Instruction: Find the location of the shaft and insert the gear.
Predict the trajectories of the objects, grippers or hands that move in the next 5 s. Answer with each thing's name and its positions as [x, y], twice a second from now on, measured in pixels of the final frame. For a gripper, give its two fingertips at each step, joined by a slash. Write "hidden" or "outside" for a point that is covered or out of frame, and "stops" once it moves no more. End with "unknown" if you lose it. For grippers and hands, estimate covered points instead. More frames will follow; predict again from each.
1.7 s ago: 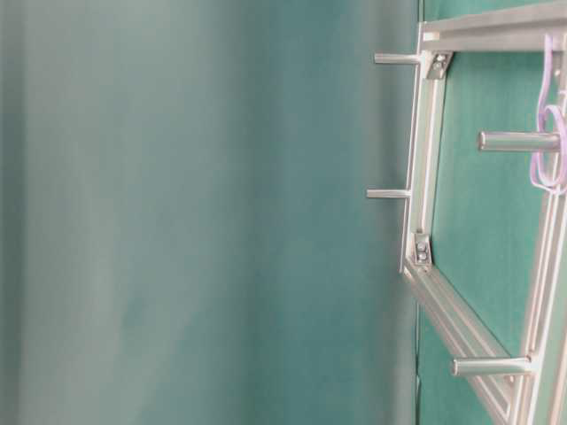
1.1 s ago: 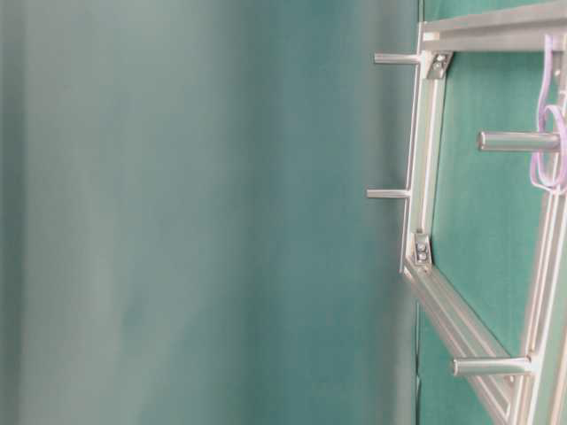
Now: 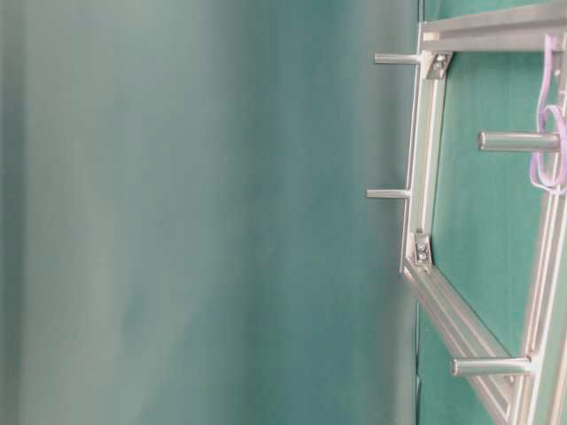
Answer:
large blue plastic gear: hidden hidden hidden [450, 113] [488, 115] [487, 128] [485, 142] [479, 150] [458, 137] [458, 127] [472, 116]
aluminium frame with steel shafts: [485, 204] [485, 204] [485, 204] [485, 204] [485, 204] [485, 204] [485, 203] [485, 201] [485, 192] stops
purple rubber band: [548, 129] [548, 129] [548, 129] [548, 129] [548, 129] [548, 129] [548, 129] [548, 124] [546, 106] stops
robot's right gripper: outside outside [423, 58]/[397, 51] [432, 137]/[404, 116] [479, 138]/[441, 117] [480, 152]/[444, 130] [496, 191]/[458, 163] [487, 177]/[448, 152] [458, 167]/[423, 145] [452, 133]/[421, 113] [462, 119]/[432, 103]

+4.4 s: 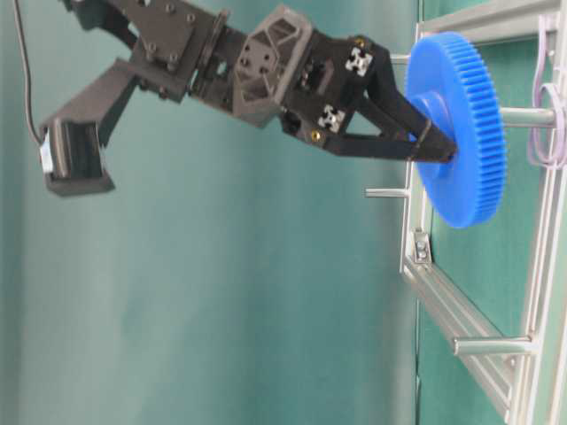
large blue plastic gear: [455, 129] [470, 118] [478, 114] [481, 116] [481, 117] [485, 117] [496, 116] [512, 115] [533, 113] [541, 113] [541, 113]
robot's right gripper: [453, 143]/[421, 123] [460, 115]/[430, 99] [478, 131]/[445, 115] [478, 134]/[445, 118] [477, 136]/[445, 120] [484, 133]/[456, 109] [483, 135]/[458, 105] [514, 132]/[483, 101] [546, 132]/[510, 101] [552, 133]/[514, 102] [552, 132]/[514, 101]

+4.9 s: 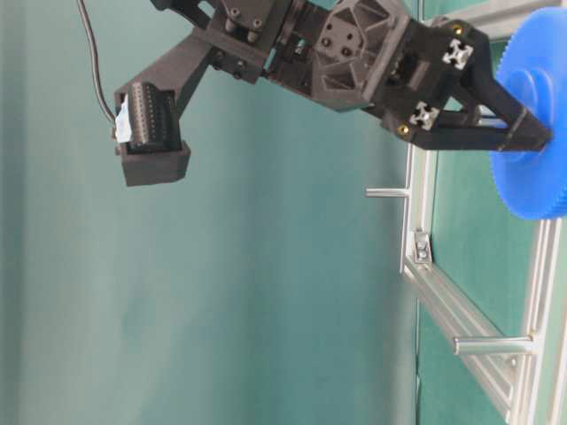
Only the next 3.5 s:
robot's right gripper: [553, 132]/[515, 101] [554, 137]/[508, 99] [461, 144]/[433, 106] [376, 137]/[365, 101] [374, 73]/[364, 51] outside outside outside

